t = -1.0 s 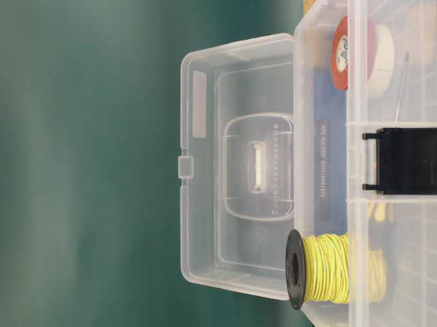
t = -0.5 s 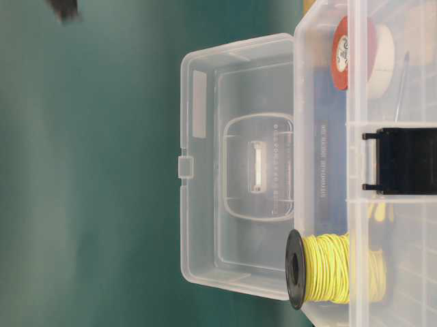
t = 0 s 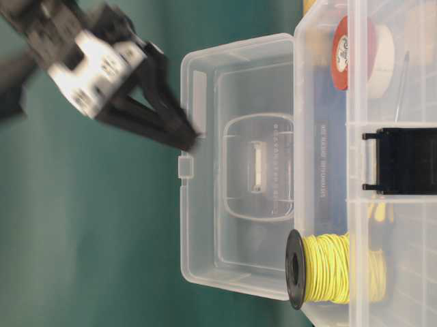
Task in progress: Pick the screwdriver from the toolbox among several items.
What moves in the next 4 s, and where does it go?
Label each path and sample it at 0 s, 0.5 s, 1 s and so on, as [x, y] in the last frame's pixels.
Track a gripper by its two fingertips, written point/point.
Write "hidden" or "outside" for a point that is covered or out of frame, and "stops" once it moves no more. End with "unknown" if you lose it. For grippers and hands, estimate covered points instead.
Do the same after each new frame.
black and yellow screwdriver: [390, 154] [390, 154] [390, 154] [333, 138] [254, 115] [357, 126] hidden hidden hidden
black robot gripper: [190, 150]/[197, 138] [343, 202]/[330, 176] [387, 205]/[377, 181] [339, 189]/[336, 178] [248, 173]/[253, 162] [355, 198]/[359, 179] outside outside outside

